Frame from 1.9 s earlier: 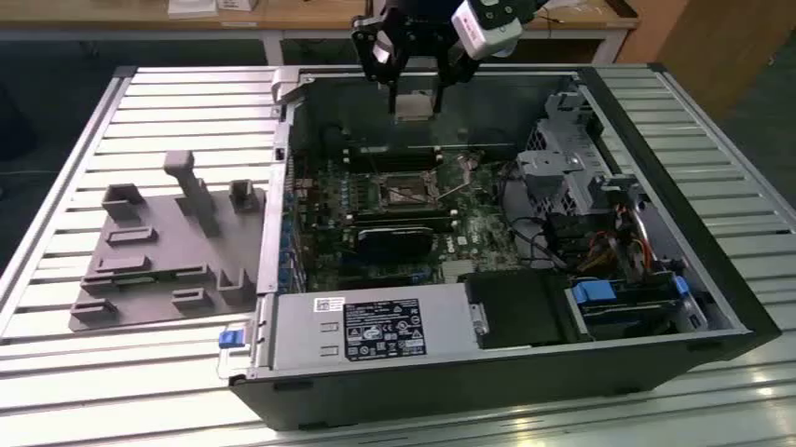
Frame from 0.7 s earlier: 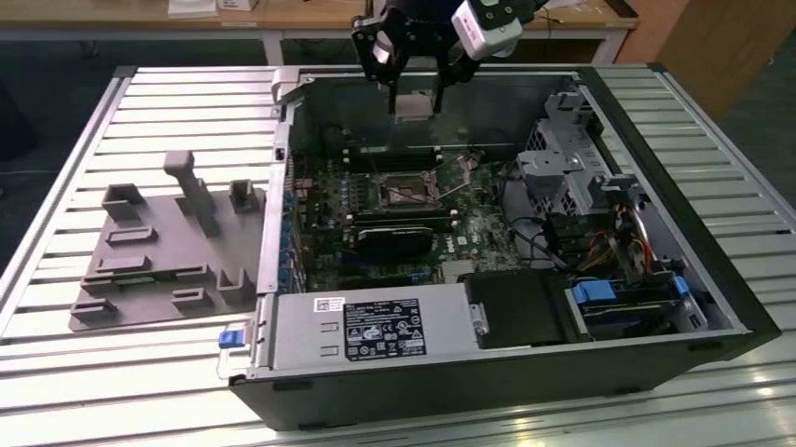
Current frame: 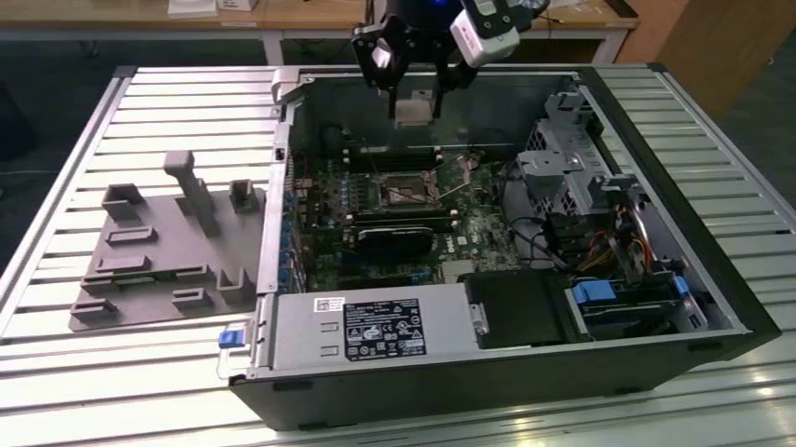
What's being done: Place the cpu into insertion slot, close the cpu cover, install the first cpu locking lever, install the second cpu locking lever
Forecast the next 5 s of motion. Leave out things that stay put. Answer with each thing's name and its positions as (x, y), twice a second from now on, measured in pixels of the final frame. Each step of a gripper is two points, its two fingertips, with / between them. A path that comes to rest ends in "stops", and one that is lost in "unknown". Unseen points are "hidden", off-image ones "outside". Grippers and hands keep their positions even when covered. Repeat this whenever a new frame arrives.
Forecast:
silver cpu chip: (414, 113) (413, 117) (413, 120) (413, 123) (413, 126) (413, 129) (413, 132) (414, 134) (414, 137) stops
gripper: (431, 125)/(395, 126) (431, 129)/(395, 129) (431, 133)/(396, 131) (432, 136)/(397, 132) (433, 141)/(398, 134) (433, 144)/(399, 136) (434, 147)/(401, 137) (434, 151)/(402, 139) (434, 154)/(404, 140) stops

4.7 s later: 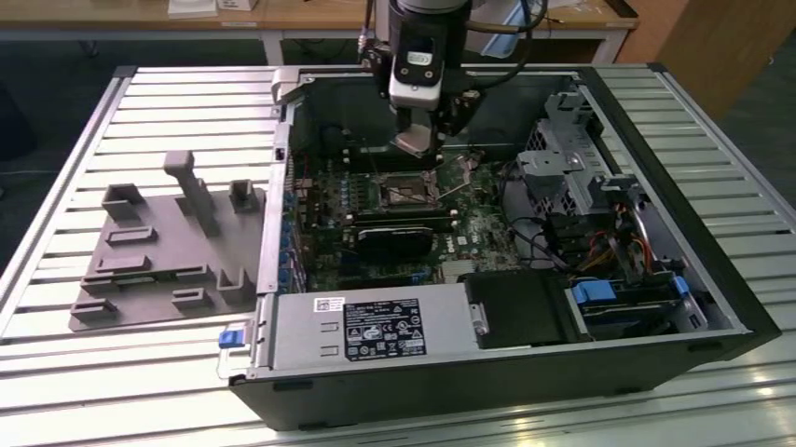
silver cpu chip: (414, 140) (415, 143) (416, 145) (416, 147) (416, 150) (416, 152) (417, 154) (417, 157) (417, 160) stops
gripper: (434, 158)/(407, 142) (434, 161)/(408, 143) (433, 164)/(410, 145) (433, 168)/(412, 147) (432, 171)/(414, 149) (431, 174)/(415, 151) (430, 177)/(417, 154) (429, 181)/(419, 157) (427, 184)/(419, 160) stops

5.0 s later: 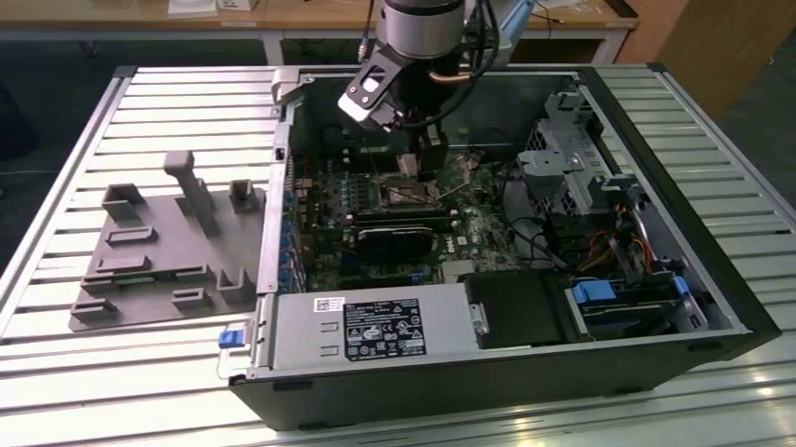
silver cpu chip: (417, 165) (416, 168) (415, 170) (414, 173) (413, 176) (412, 178) (410, 180) (408, 182) stops
gripper: (425, 188)/(418, 164) (424, 189)/(417, 166) (423, 191)/(417, 168) (420, 193)/(416, 170) (418, 195)/(414, 172) (417, 196)/(413, 173) (416, 198)/(411, 175) (414, 200)/(409, 178) (412, 202)/(408, 180) stops

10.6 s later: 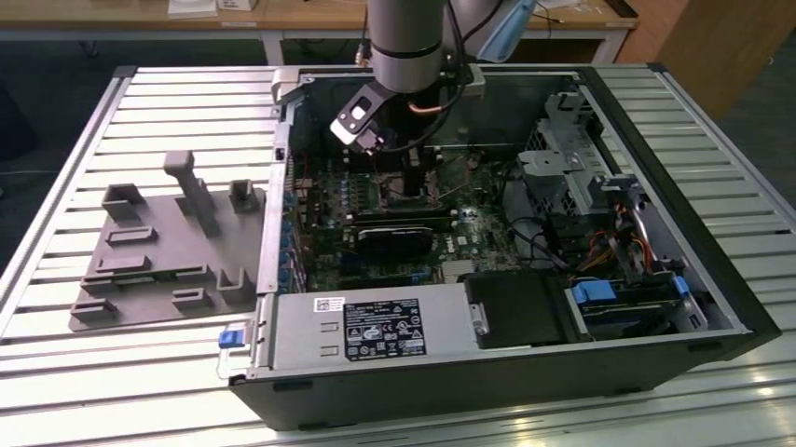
gripper: (412, 201)/(407, 175) (412, 197)/(407, 171) (413, 193)/(408, 167) (413, 191)/(408, 165) (413, 191)/(408, 165) (412, 188)/(409, 169) (411, 184)/(410, 174) stops

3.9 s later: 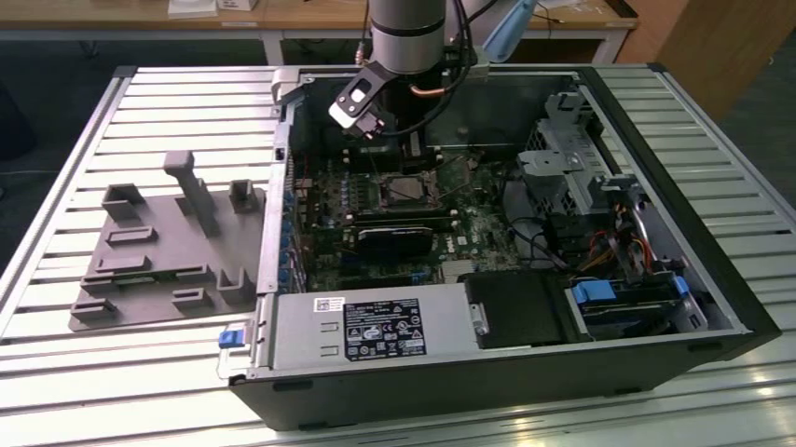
gripper: (410, 179)/(410, 179) (411, 179)/(411, 179) (411, 179)/(411, 178) (411, 175)/(411, 175) (412, 170)/(412, 170) (412, 169)/(412, 169) (412, 169)/(412, 169) (412, 169)/(412, 169) (412, 169)/(412, 169) (416, 169)/(416, 169) (428, 168)/(428, 168)

